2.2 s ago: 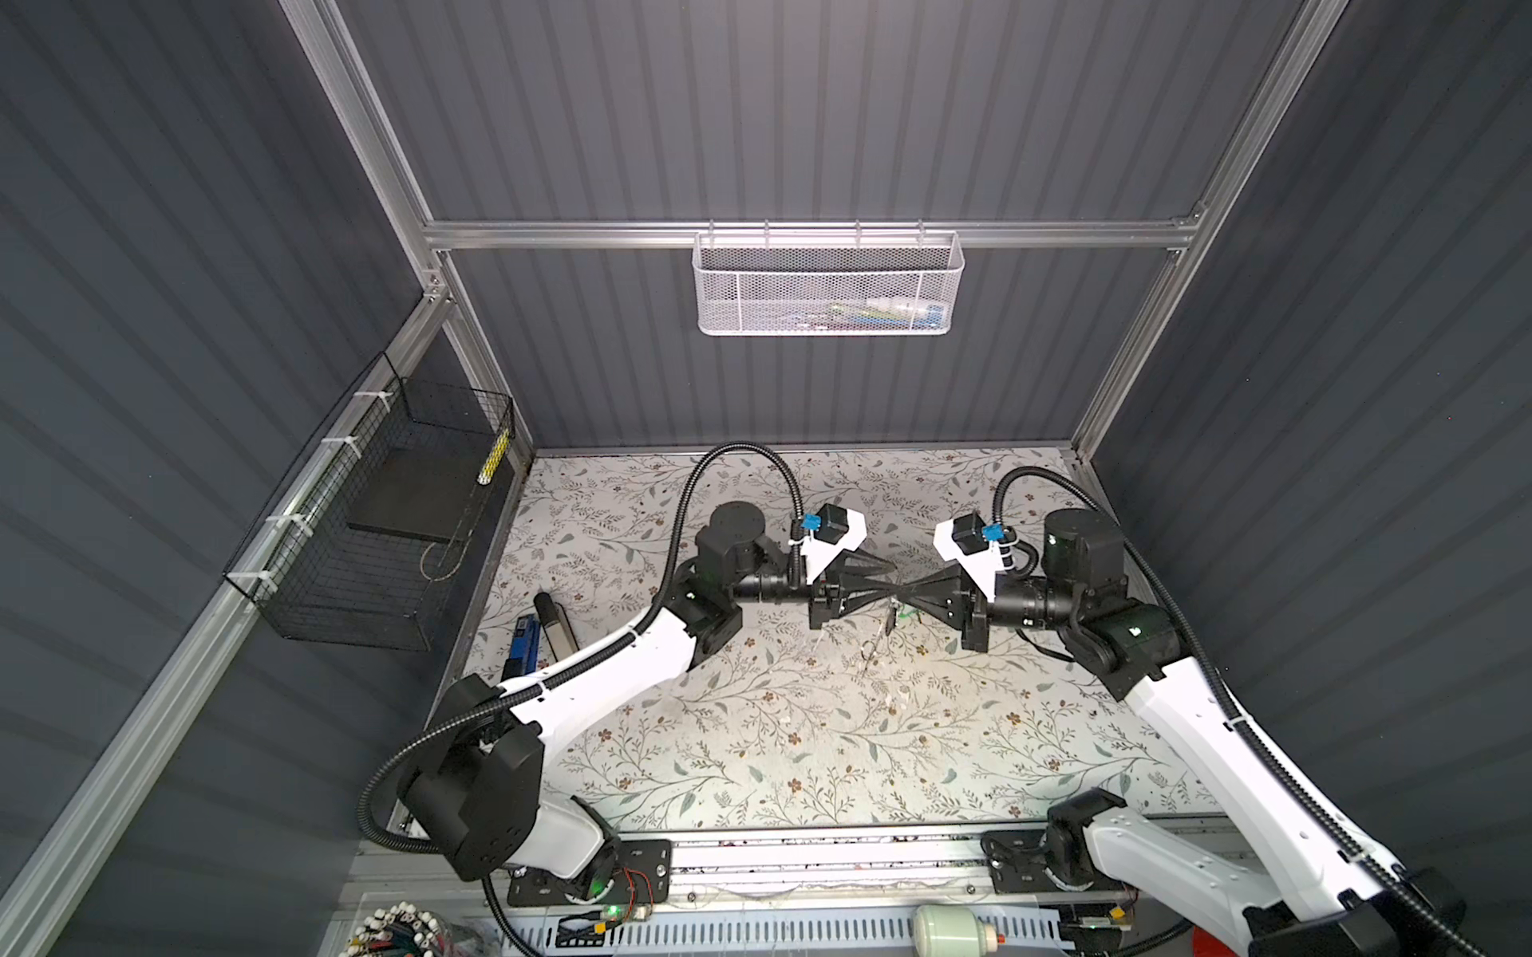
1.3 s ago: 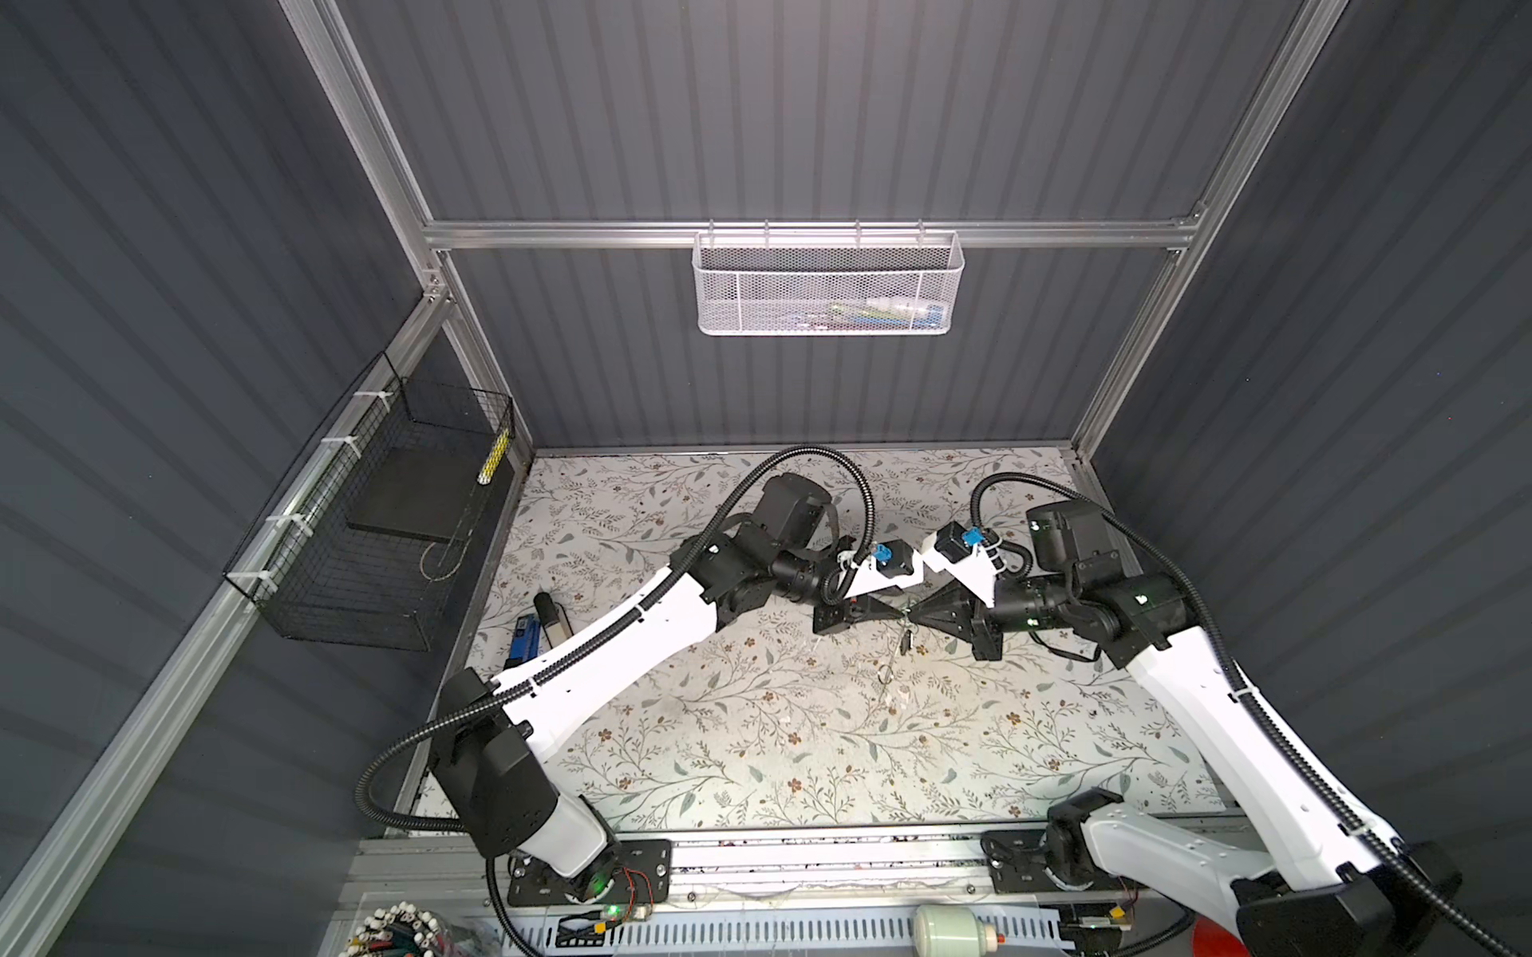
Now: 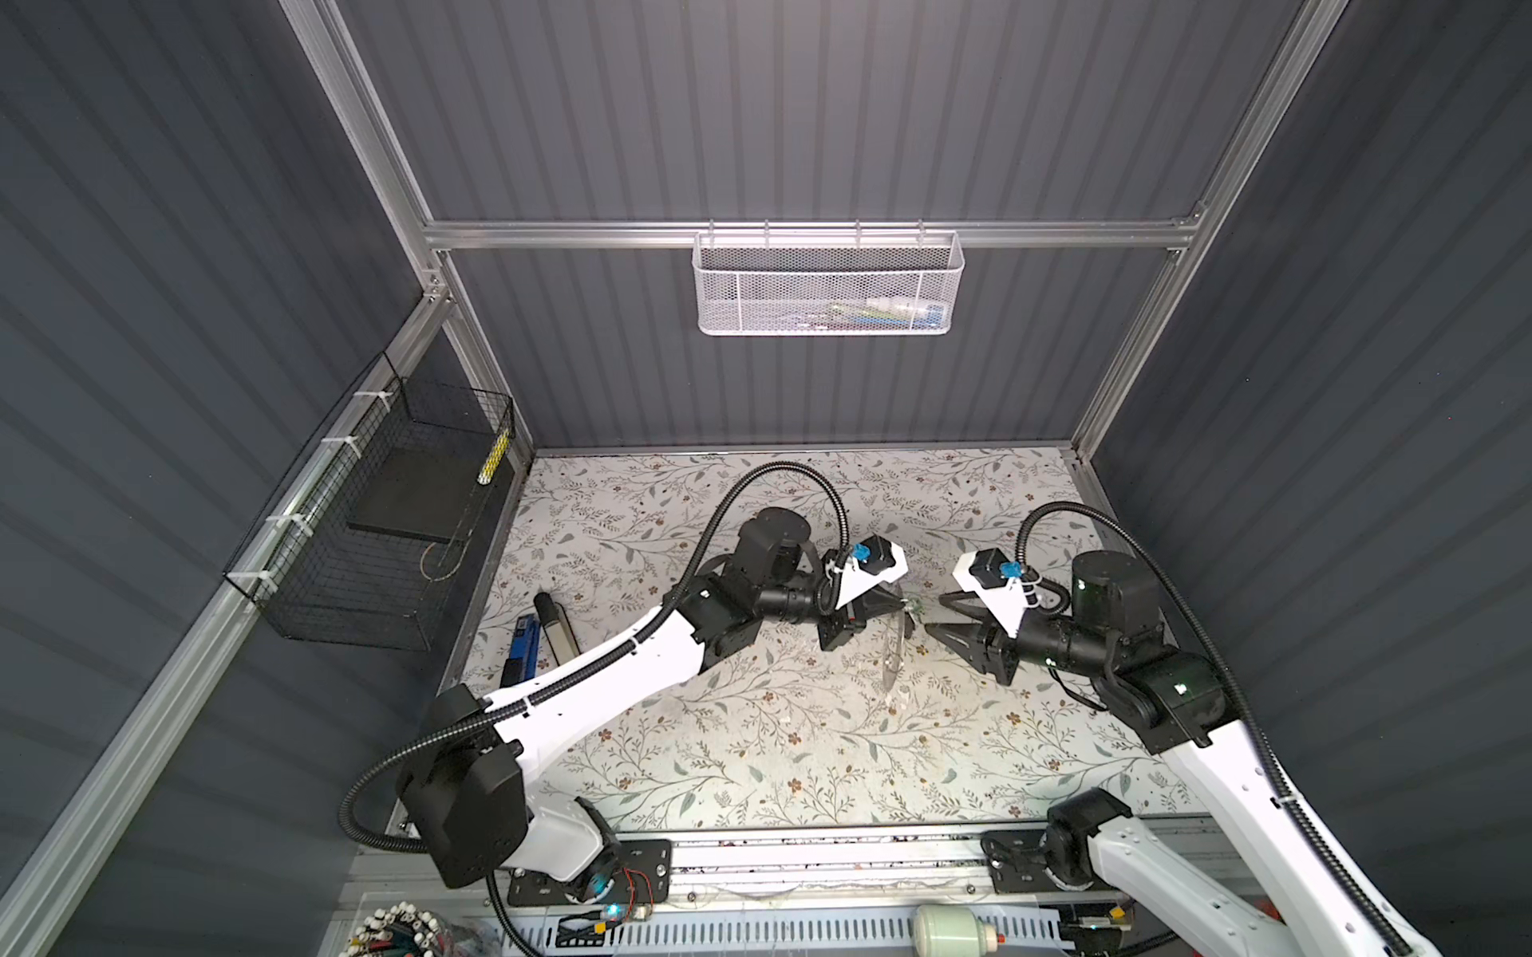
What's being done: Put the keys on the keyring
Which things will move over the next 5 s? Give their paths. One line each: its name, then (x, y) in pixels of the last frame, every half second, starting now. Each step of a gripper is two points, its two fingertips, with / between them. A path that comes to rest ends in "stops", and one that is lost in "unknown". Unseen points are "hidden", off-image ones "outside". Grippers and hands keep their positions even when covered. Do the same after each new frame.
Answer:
large flat metal keyring: (895, 651) (894, 632) (894, 613) (892, 598) (888, 598) (883, 598) (890, 590) (906, 576) (908, 574) (909, 582) (905, 617)
black-headed key: (910, 624) (911, 612) (913, 599) (913, 589) (907, 589) (901, 589) (899, 595) (901, 605) (904, 605) (907, 608) (907, 619)
robot's left gripper: (902, 606)/(902, 606) (910, 570)/(910, 571) (914, 558)/(915, 559) (919, 549)/(919, 549) (917, 540)/(917, 540) (905, 541)/(905, 541) (905, 565)/(905, 566) (908, 571)/(908, 571) (911, 573)/(911, 573) (913, 574)/(913, 574) (901, 541)/(905, 565)
robot's right gripper: (927, 626)/(940, 601) (914, 608)/(928, 581) (912, 578)/(921, 562) (915, 568)/(917, 566) (910, 558)/(911, 557) (931, 606)/(948, 576) (923, 592)/(930, 572) (920, 585)/(923, 572) (919, 579)/(922, 569) (919, 574)/(919, 573) (924, 591)/(924, 591)

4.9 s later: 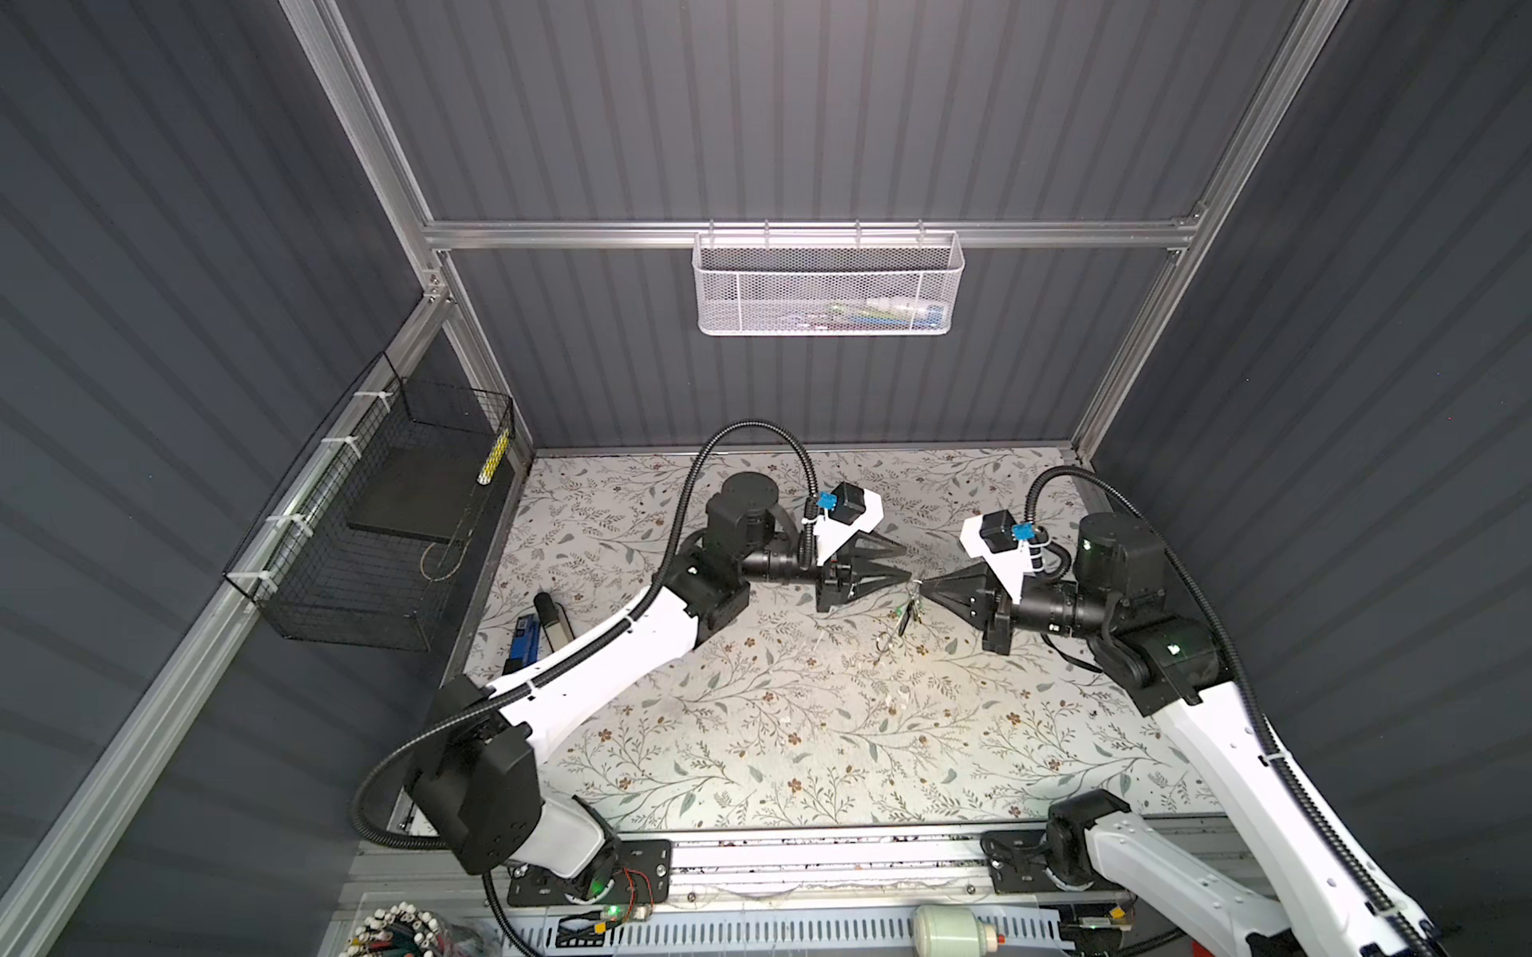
large flat metal keyring: (905, 612) (906, 633) (904, 643) (899, 638) (901, 643) (910, 643) (918, 618) (919, 591) (910, 582) (922, 579) (909, 579)
black-headed key: (905, 617) (914, 626) (920, 632) (923, 631) (923, 627) (923, 615) (928, 591) (929, 567) stops
robot's left gripper: (905, 552)/(909, 575) (913, 569)/(915, 593) (917, 583)/(918, 604) (923, 594)/(923, 604) (928, 609)/(927, 615) (927, 611)/(927, 612) (921, 578)/(921, 579) (928, 540)/(928, 540) stops
robot's right gripper: (921, 588)/(921, 587) (928, 601)/(928, 601) (929, 607)/(929, 607) (930, 607)/(930, 607) (931, 610)/(931, 609) (930, 611)/(937, 591) (944, 598)/(964, 571) (925, 576)/(943, 551) (918, 556)/(935, 531) (927, 543)/(937, 531) (919, 551)/(920, 549)

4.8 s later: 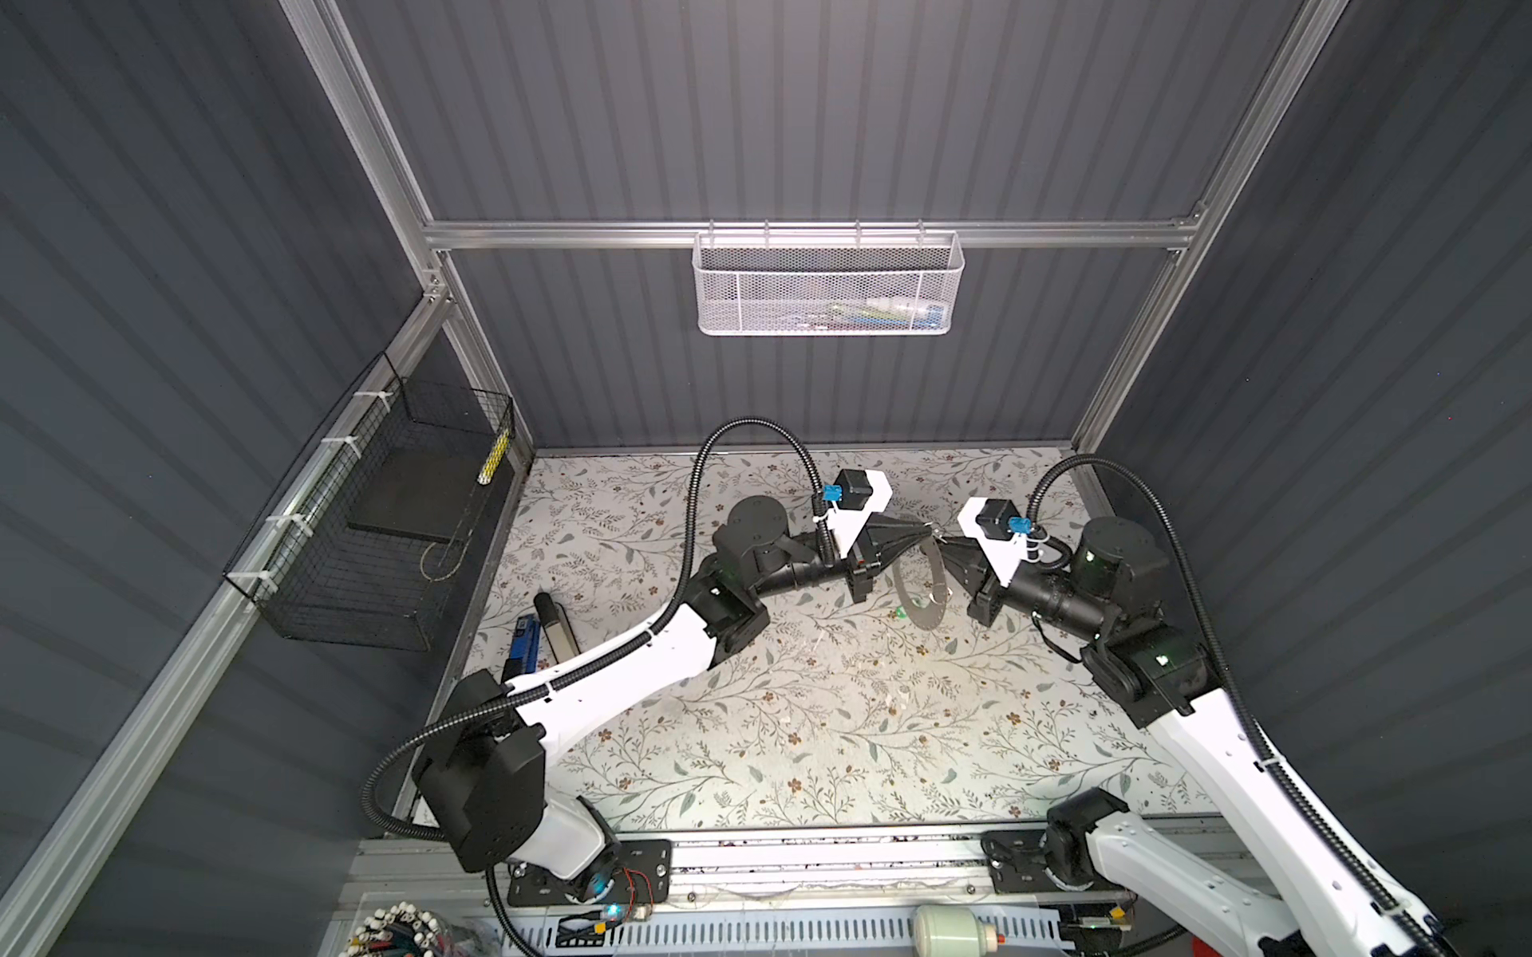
large flat metal keyring: (919, 581) (889, 575) (908, 562) (914, 599) (906, 607) (889, 608) (871, 608) (871, 615) (881, 626) (882, 630) (858, 616)
black-headed key: (929, 557) (923, 559) (924, 570) (922, 576) (913, 583) (909, 584) (904, 585) (903, 589) (903, 594) (895, 596) (865, 586)
robot's left gripper: (929, 529)/(930, 530) (929, 531)/(930, 532) (916, 545)/(916, 545) (912, 554)/(912, 554) (911, 556)/(911, 556) (912, 560)/(912, 560) (912, 562)/(913, 562) (906, 564)/(906, 564) (899, 580)/(899, 581) (891, 585)/(891, 586) (830, 552)/(845, 585)
robot's right gripper: (925, 544)/(926, 543) (912, 553)/(913, 552) (922, 564)/(922, 563) (927, 568)/(927, 566) (920, 571)/(920, 570) (909, 580)/(909, 578) (895, 582)/(895, 581) stops

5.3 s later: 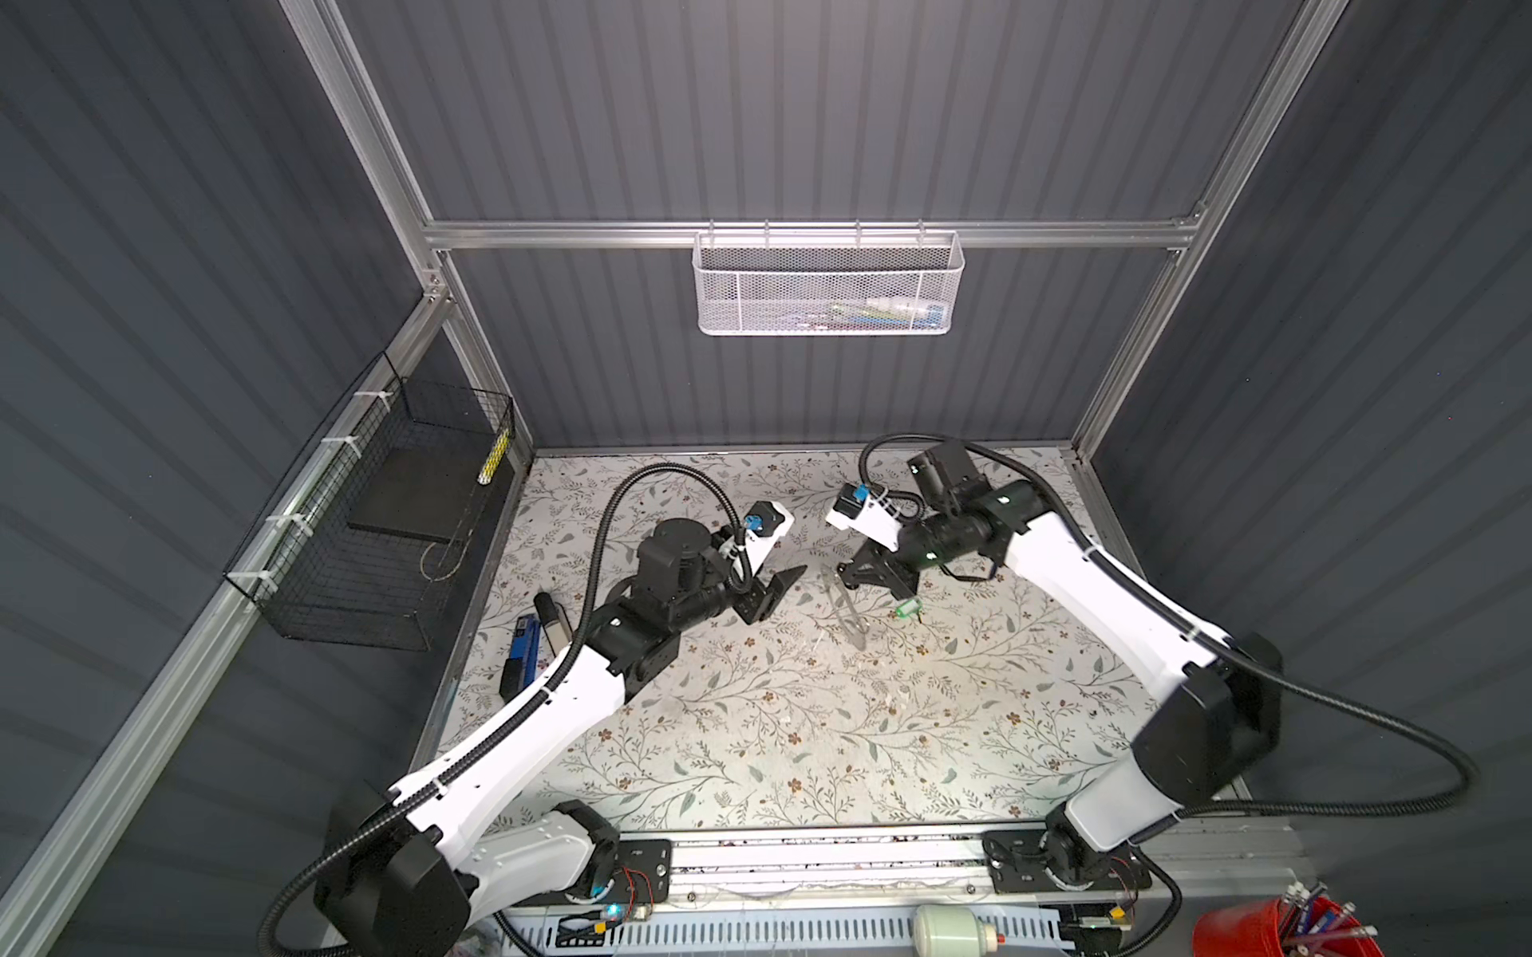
large flat metal keyring: (845, 608) (790, 591) (828, 625) (841, 638) (848, 645) stops
black-headed key: (850, 581) (816, 586) (880, 644) (898, 666) (904, 679) (910, 691) stops
robot's left gripper: (774, 536)/(803, 568) (714, 540)/(754, 563) (741, 546)/(777, 571) (753, 547)/(788, 572) (763, 548)/(799, 577) (778, 549)/(825, 580) (762, 541)/(812, 564) (762, 543)/(812, 566) stops
robot's right gripper: (845, 579)/(846, 578) (809, 584)/(809, 583) (879, 647)/(880, 646) (910, 682)/(915, 677) (943, 643)/(971, 625) (909, 600)/(949, 588) (869, 604)/(893, 600) (859, 606)/(874, 605) (862, 614)/(873, 613) stops

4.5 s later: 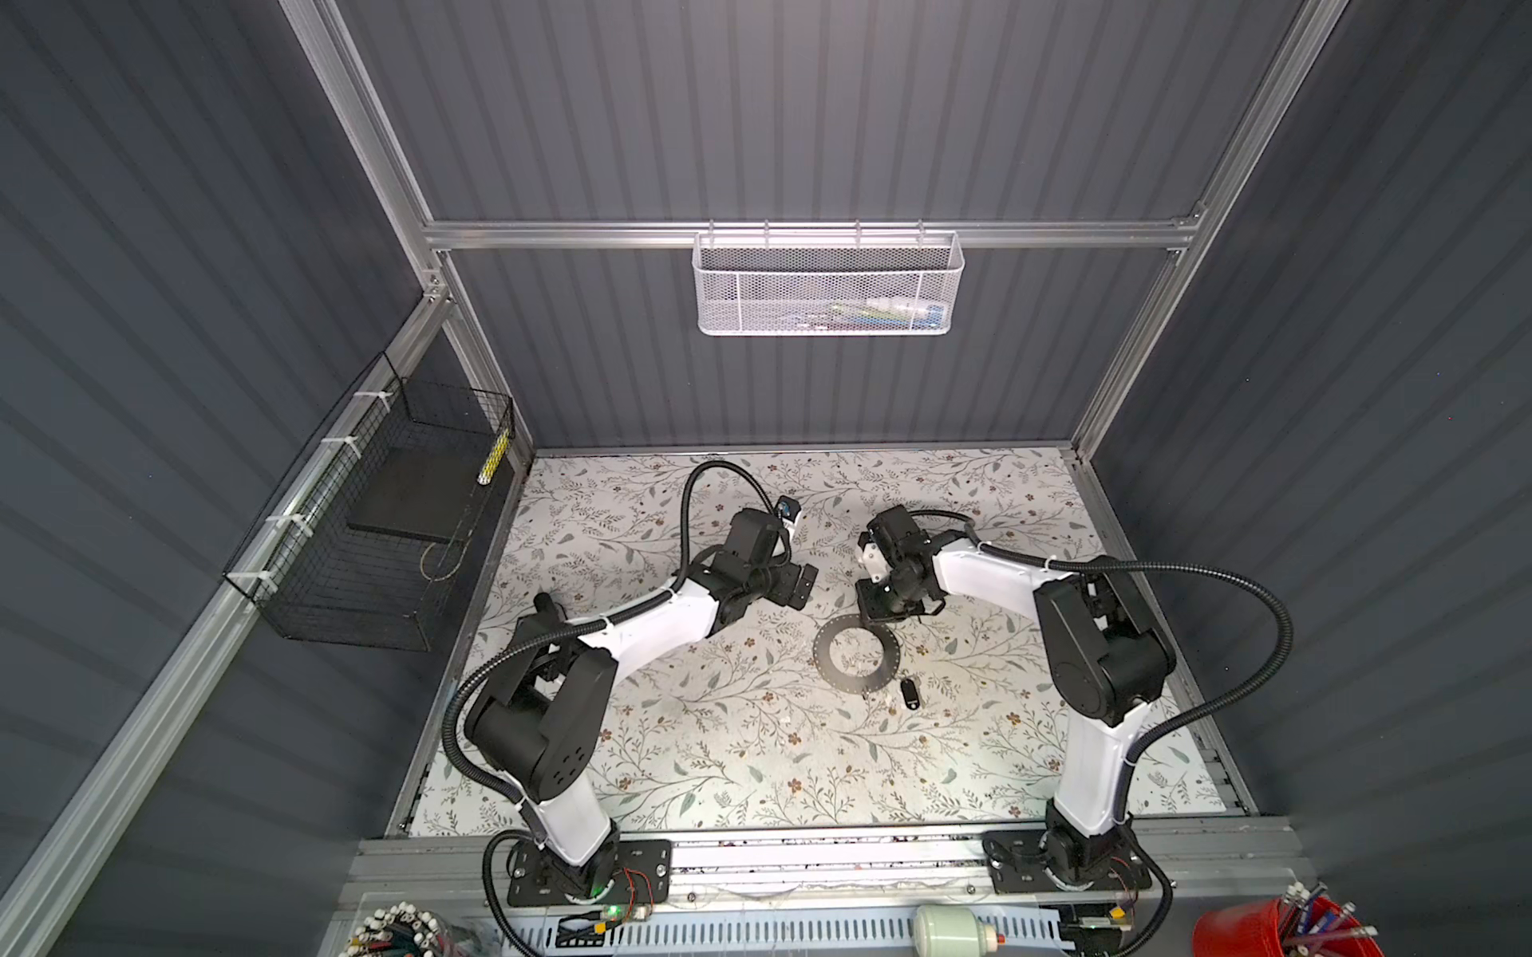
black-headed key: (910, 691) (905, 691) (869, 663) (823, 624) hidden hidden hidden (866, 628) stops
robot's left gripper: (761, 550)/(811, 574) (751, 548)/(802, 573) (742, 549)/(784, 582) (800, 586)/(813, 619) (830, 613)/(836, 641) (848, 617)/(851, 635) (854, 625)/(854, 625) (862, 613)/(862, 613) (867, 613)/(867, 613) (871, 611)/(871, 612) (862, 576)/(867, 607)

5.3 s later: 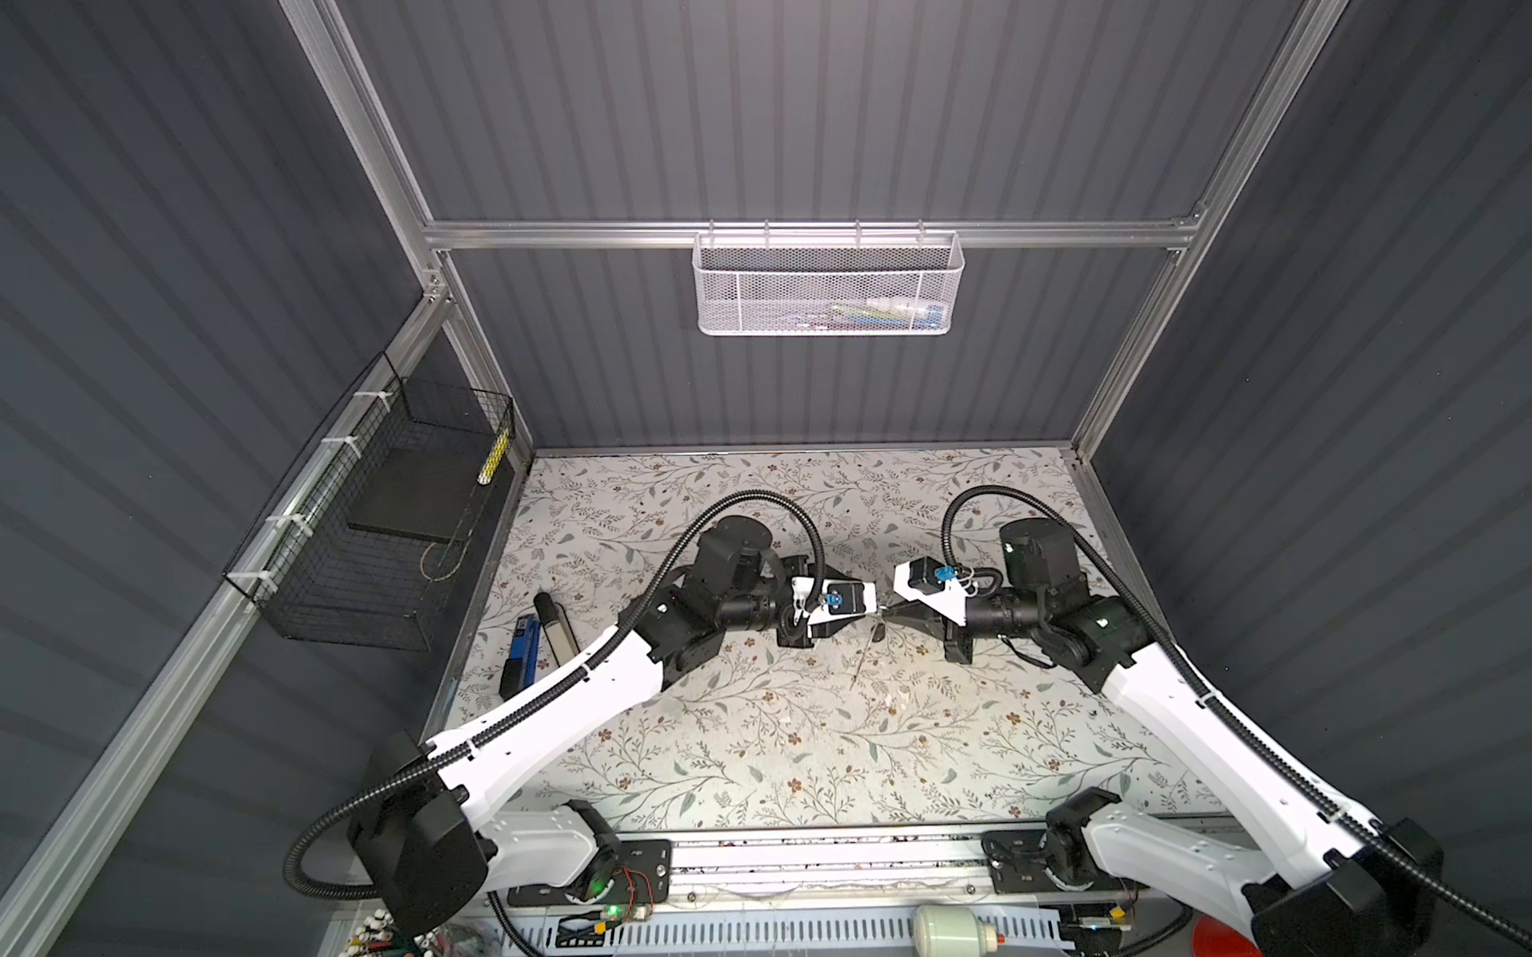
large flat metal keyring: (864, 648) (865, 653) (869, 649) (867, 639) (865, 628) (862, 614) (874, 587) (880, 603) (883, 644) (871, 652) (856, 644)
black-headed key: (878, 632) (876, 646) (866, 645) (861, 628) (856, 612) (842, 608) (865, 603) (877, 607) (883, 619) (885, 639) (874, 644)
robot's left gripper: (859, 584)/(861, 614) (876, 600)/(876, 623) (879, 613)/(879, 614) (862, 590)/(862, 590) (867, 570)/(867, 570) (872, 572)/(872, 573) (873, 575)/(873, 575) (875, 582)/(875, 582) (859, 554)/(864, 588) (868, 579)/(869, 611) (870, 592)/(871, 616)
robot's right gripper: (884, 615)/(884, 615) (881, 623)/(881, 622) (881, 622)/(881, 620) (897, 628)/(903, 598) (887, 610)/(892, 588) (879, 593)/(881, 580) (874, 585)/(876, 578) (872, 588)/(872, 587) (883, 599)/(883, 598) stops

